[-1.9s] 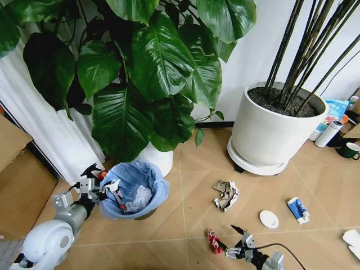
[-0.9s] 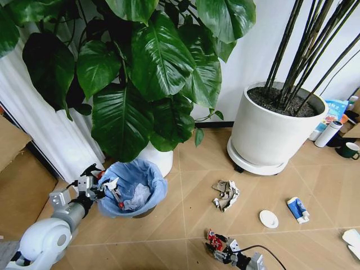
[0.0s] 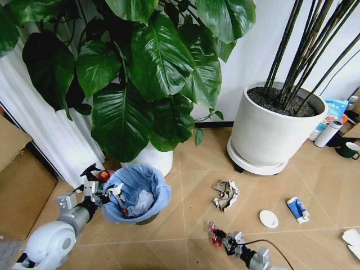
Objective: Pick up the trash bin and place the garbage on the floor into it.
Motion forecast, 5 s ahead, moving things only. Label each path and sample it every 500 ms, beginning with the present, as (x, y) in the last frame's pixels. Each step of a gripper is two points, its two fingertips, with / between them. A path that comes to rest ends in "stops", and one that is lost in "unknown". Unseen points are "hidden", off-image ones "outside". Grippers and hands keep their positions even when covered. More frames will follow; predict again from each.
trash bin with blue liner: (137, 194) (145, 200) (150, 201) (152, 200) (152, 199) (151, 198) (149, 196) (148, 195) (146, 195) stops
crushed red can: (215, 235) (216, 194) (185, 190) (165, 190) (163, 198) (155, 208) (144, 215) (142, 214) stops
robot's left gripper: (112, 186)/(112, 186) (122, 190)/(122, 190) (132, 189)/(132, 190) (132, 189)/(132, 189) (131, 187)/(131, 187) (131, 186)/(132, 187) (127, 185)/(127, 185) (126, 184)/(126, 184) (123, 184)/(124, 184) stops
robot's right gripper: (215, 231)/(214, 232) (218, 192)/(218, 193) (190, 179)/(190, 180) (161, 187)/(161, 189) (165, 182)/(162, 194) (172, 178)/(168, 198) (204, 172)/(194, 185) (237, 191)/(221, 189) (236, 205)/(220, 199) (229, 204)/(215, 198) (226, 201)/(220, 199)

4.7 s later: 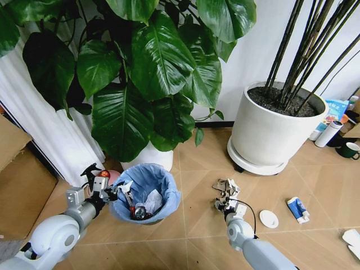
trash bin with blue liner: (145, 194) (145, 194) (145, 195) (143, 197) (141, 198) (145, 200) (151, 203) (152, 204) stops
crushed red can: (139, 213) (139, 213) (139, 214) (138, 216) (137, 217) (140, 219) (144, 223) stops
crumpled cardboard scrap: (227, 194) (227, 188) (228, 182) (227, 168) (201, 187) (197, 190) (200, 186) (188, 185) (169, 188) (159, 192) (158, 197)
robot's left gripper: (122, 183)/(122, 183) (122, 183)/(122, 183) (121, 184)/(122, 184) (120, 187)/(121, 187) (119, 187)/(120, 187) (124, 193)/(125, 193) (130, 191)/(131, 191) stops
robot's right gripper: (226, 202)/(216, 198) (226, 200)/(224, 200) (232, 194)/(232, 194) (239, 183)/(239, 183) (222, 191)/(222, 191) (227, 184)/(227, 185) (229, 177)/(229, 177) (212, 174)/(212, 174) (193, 176)/(193, 176) (178, 177)/(178, 177) (174, 180)/(174, 180)

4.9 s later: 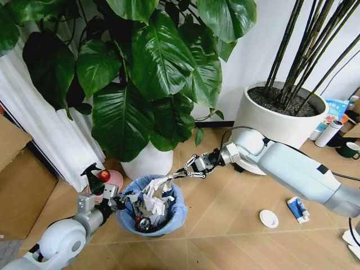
trash bin with blue liner: (152, 206) (154, 208) (153, 207) (150, 204) (148, 201) (146, 199) (145, 198) (145, 197) (146, 196) (148, 196) (151, 197)
crushed red can: (144, 224) (146, 227) (144, 225) (142, 221) (140, 219) (138, 217) (137, 216) (137, 215) (138, 215) (140, 214) (143, 215)
crumpled cardboard scrap: (157, 196) (160, 200) (157, 205) (153, 203) (151, 201) (150, 199) (149, 198) (148, 197) (149, 196) (151, 196) (155, 197)
white round lid: (269, 219) (269, 219) (269, 219) (269, 219) (269, 219) (269, 219) (269, 219) (268, 218) (269, 218) (271, 218) (262, 210)
robot's left gripper: (131, 192)/(131, 192) (132, 193)/(133, 193) (131, 192)/(132, 192) (127, 190)/(128, 190) (125, 187)/(126, 187) (124, 186)/(124, 186) (122, 185)/(122, 185) (122, 184)/(122, 184) (122, 184)/(123, 184) (124, 183)/(124, 183) (127, 183)/(127, 183)
robot's right gripper: (175, 179)/(175, 179) (171, 177)/(175, 187) (170, 170)/(179, 192) (217, 160)/(206, 172) (263, 182)/(246, 187) (267, 210)/(250, 213) (266, 215)/(250, 217) (261, 216)/(249, 217) (261, 220)/(258, 220) (263, 222)/(263, 222) (264, 215)/(264, 215)

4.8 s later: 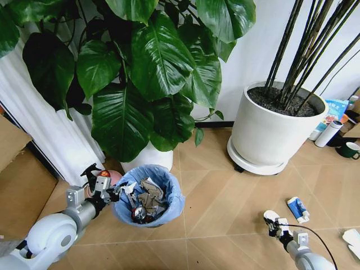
trash bin with blue liner: (148, 196) (156, 198) (163, 201) (167, 201) (166, 199) (164, 197) (163, 197) (164, 197) (160, 194) (156, 191) (157, 192)
crushed red can: (141, 214) (148, 216) (154, 217) (158, 218) (158, 216) (156, 214) (155, 214) (155, 214) (152, 211) stops
crumpled cardboard scrap: (152, 196) (159, 199) (167, 202) (171, 203) (170, 202) (168, 201) (167, 201) (166, 200) (162, 195) (159, 193) (159, 194)
white round lid: (272, 218) (246, 197) (221, 177) (200, 168) (185, 177) (175, 185) (179, 197) (178, 204) (175, 200) (172, 198) (173, 198)
robot's left gripper: (125, 183)/(126, 183) (130, 185)/(130, 185) (146, 188)/(147, 188) (145, 186)/(146, 186) (145, 186)/(145, 186) (143, 183)/(143, 183) (140, 182)/(140, 182) (142, 185)/(142, 185) (138, 181)/(138, 181) (132, 179)/(133, 179) (134, 180)/(134, 180)
robot's right gripper: (265, 219)/(265, 219) (261, 205)/(261, 205) (226, 179)/(226, 179) (184, 177)/(184, 177) (168, 191)/(168, 193) (175, 185)/(174, 199) (192, 184)/(190, 205) (223, 174)/(217, 190) (280, 189)/(264, 194) (288, 201)/(271, 203) (287, 201)/(270, 202)

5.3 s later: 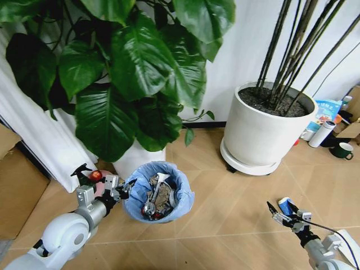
trash bin with blue liner: (159, 192) (160, 193) (161, 195) (161, 196) (161, 197) (161, 196) (170, 196) (181, 196) (190, 196) (194, 197) (191, 196)
crushed red can: (150, 210) (151, 211) (153, 212) (153, 214) (153, 215) (154, 214) (162, 213) (171, 213) (180, 212) (182, 212) (180, 211)
crumpled cardboard scrap: (160, 194) (161, 195) (163, 197) (163, 198) (163, 200) (163, 199) (172, 199) (181, 199) (191, 199) (194, 200) (192, 197)
white round lid: (174, 198) (175, 199) (176, 200) (176, 202) (176, 203) (176, 202) (185, 203) (194, 204) (204, 205) (207, 205) (204, 204)
blue and white carton: (289, 210) (272, 210) (257, 210) (245, 211) (243, 211) (242, 210) (236, 197) (229, 181) (221, 167) (201, 179) (194, 200)
white and pale blue wrapper: (350, 248) (331, 249) (314, 249) (301, 250) (297, 250) stops
robot's left gripper: (135, 180)/(135, 180) (136, 181)/(136, 181) (137, 182)/(138, 182) (138, 184)/(138, 184) (137, 185)/(138, 185) (138, 185)/(138, 185) (142, 186)/(143, 186) (155, 184)/(156, 184) (170, 181)/(170, 181) (174, 180)/(174, 180) (173, 179)/(173, 179)
robot's right gripper: (286, 202)/(269, 203) (285, 203)/(268, 204) (282, 206)/(265, 206) (259, 210)/(243, 212) (252, 211)/(241, 212) (249, 210)/(246, 211) (251, 211)/(251, 211) (260, 199)/(260, 199) (231, 171)/(231, 171) (210, 181)/(210, 182) (214, 178)/(210, 189)

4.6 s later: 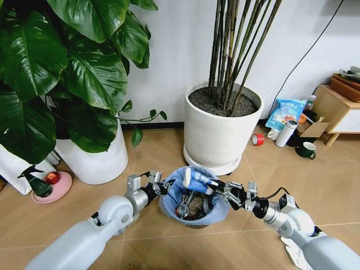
trash bin with blue liner: (194, 197) (190, 196) (186, 196) (181, 195) (175, 195) (175, 195) (174, 194) (174, 195) (178, 199) (181, 199) (184, 198)
crushed red can: (183, 211) (179, 211) (175, 211) (170, 211) (165, 211) (165, 211) (164, 210) (164, 210) (168, 214) (170, 213) (172, 212)
crumpled cardboard scrap: (195, 200) (191, 197) (187, 196) (182, 196) (178, 195) (178, 195) (177, 194) (176, 195) (181, 199) (183, 199) (185, 199)
white round lid: (208, 205) (203, 204) (199, 204) (195, 203) (190, 203) (190, 203) (188, 201) (188, 202) (192, 207) hidden hidden
blue and white carton: (199, 181) (193, 203) (189, 207) (184, 207) (179, 207) (179, 207) (178, 206) (178, 206) (182, 211) (184, 210) (187, 209)
white and pale blue wrapper: (297, 250) (297, 250) (297, 250) (297, 250) (297, 250) (294, 248) (293, 244) (280, 224) (246, 171) (216, 179) (186, 186)
robot's left gripper: (173, 180)/(173, 180) (172, 179)/(172, 179) (165, 181)/(165, 181) (156, 180)/(156, 180) (154, 181)/(155, 181) (154, 180)/(154, 180) (153, 179)/(153, 180) (153, 180)/(153, 180) (158, 184)/(158, 184) (162, 182)/(163, 182) (164, 181)/(164, 181)
robot's right gripper: (210, 183)/(210, 185) (215, 175)/(211, 187) (265, 176)/(248, 181) (310, 225)/(289, 226) (306, 243)/(286, 243) (298, 247)/(285, 246) (293, 249)/(290, 249) (278, 222)/(278, 222) (242, 170)/(242, 170) (194, 178)/(194, 179) (186, 184)/(185, 188)

